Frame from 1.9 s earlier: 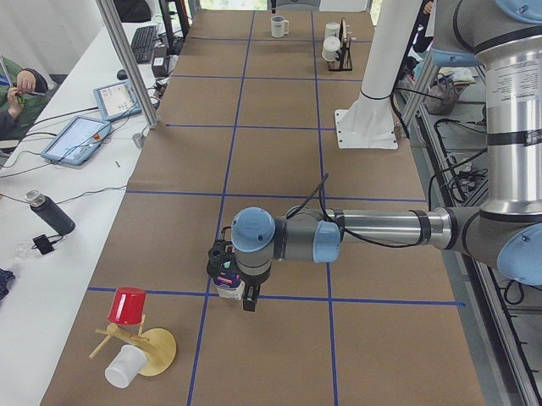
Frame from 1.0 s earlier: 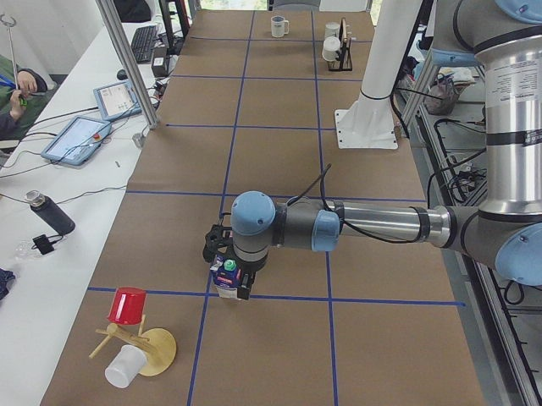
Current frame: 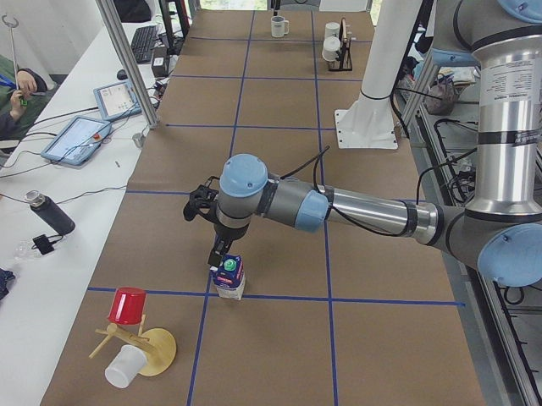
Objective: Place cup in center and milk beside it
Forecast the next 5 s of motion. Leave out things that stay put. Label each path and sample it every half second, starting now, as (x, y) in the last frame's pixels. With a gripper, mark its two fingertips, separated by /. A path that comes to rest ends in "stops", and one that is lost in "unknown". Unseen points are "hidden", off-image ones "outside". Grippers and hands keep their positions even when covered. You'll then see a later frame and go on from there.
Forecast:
white mug: (279, 26) (279, 26) (279, 26) (277, 26) (268, 25) (256, 47) (248, 68) (257, 87) (267, 106) (273, 118) (273, 118)
robot's right gripper: (275, 15)/(272, 8) (280, 22)/(278, 15) (282, 28)/(280, 22) (282, 26)/(282, 25) (272, 24)/(272, 24) (251, 28)/(250, 28) (249, 62)/(248, 62) (262, 94)/(262, 94) (269, 114)/(269, 114) (273, 118)/(273, 117) (272, 120)/(272, 114)

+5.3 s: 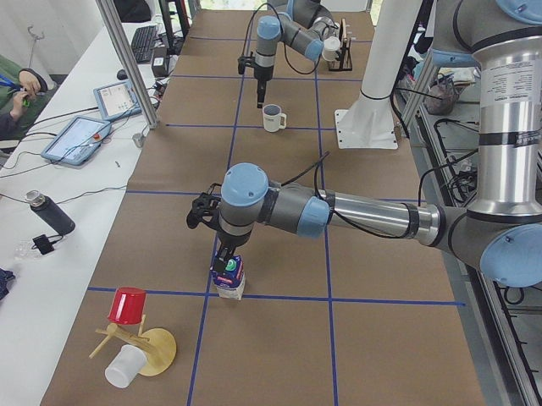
robot's left gripper: (221, 267)/(236, 239) (224, 260)/(239, 232) (222, 254)/(239, 227) (222, 255)/(239, 228) (221, 258)/(238, 231) (222, 271)/(234, 242) (220, 273)/(232, 246) (213, 279)/(227, 253) (215, 277)/(229, 252) (219, 278)/(231, 255) (224, 277)/(232, 263)
robot's right gripper: (260, 109)/(261, 98) (233, 68)/(233, 59) (237, 35)/(232, 27) (265, 12)/(260, 4) (276, 2)/outside stops

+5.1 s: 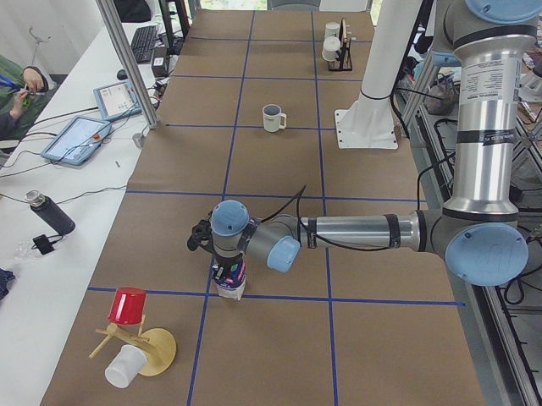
blue and white milk carton: (229, 277) (230, 261) (241, 220) (253, 176) (264, 135) (274, 120) stops
robot's left gripper: (224, 277)/(232, 263) (223, 258)/(231, 244) (230, 209)/(235, 197) (247, 163)/(249, 152) (265, 126)/(265, 117) (274, 115)/(274, 108) (272, 114)/(271, 107) (269, 116)/(269, 108) (268, 115)/(268, 101) (263, 110)/(265, 96) (240, 143)/(248, 128)

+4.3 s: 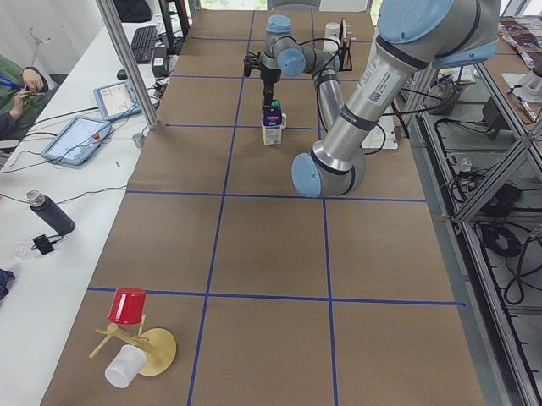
robot's left gripper: (266, 111)/(266, 96) (251, 127)/(257, 112) (229, 179)/(239, 161) (236, 249)/(244, 221) (253, 290)/(259, 259) (251, 299)/(257, 268) stops

